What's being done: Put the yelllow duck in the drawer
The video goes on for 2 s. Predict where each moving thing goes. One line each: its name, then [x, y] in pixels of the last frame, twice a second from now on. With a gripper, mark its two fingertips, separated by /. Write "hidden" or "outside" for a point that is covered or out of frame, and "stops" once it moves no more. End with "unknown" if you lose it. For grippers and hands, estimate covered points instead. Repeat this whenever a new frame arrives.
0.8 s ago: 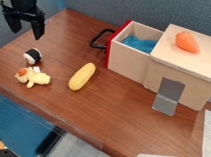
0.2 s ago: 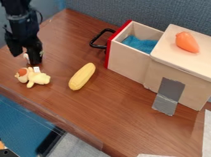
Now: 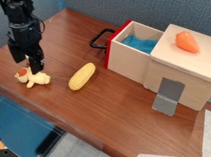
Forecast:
yellow plush duck: [33, 77] [33, 78] [28, 78] [71, 57] [113, 36]
black robot gripper: [18, 63]/[35, 74] [29, 72]/[39, 82] [28, 71]/[33, 74] [70, 52]/[74, 54] [112, 32]/[116, 33]

